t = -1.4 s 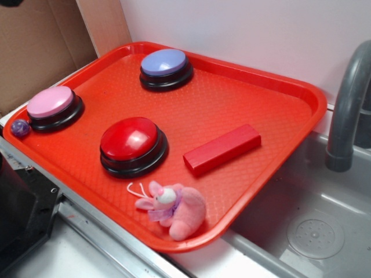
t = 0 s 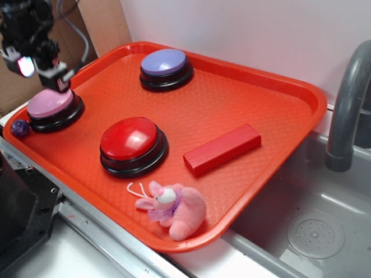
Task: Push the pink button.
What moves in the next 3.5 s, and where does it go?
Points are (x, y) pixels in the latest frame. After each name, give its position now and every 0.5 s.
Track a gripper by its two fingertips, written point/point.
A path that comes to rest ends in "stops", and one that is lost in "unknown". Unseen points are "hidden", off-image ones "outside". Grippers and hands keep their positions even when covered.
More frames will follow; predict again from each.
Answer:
robot's right gripper: (31, 74)/(62, 87) (41, 96)/(67, 111) (37, 81)/(65, 95) (20, 51)/(51, 66) (14, 42)/(45, 56) (9, 25)/(40, 38) (2, 17)/(34, 30) (6, 12)/(40, 25)

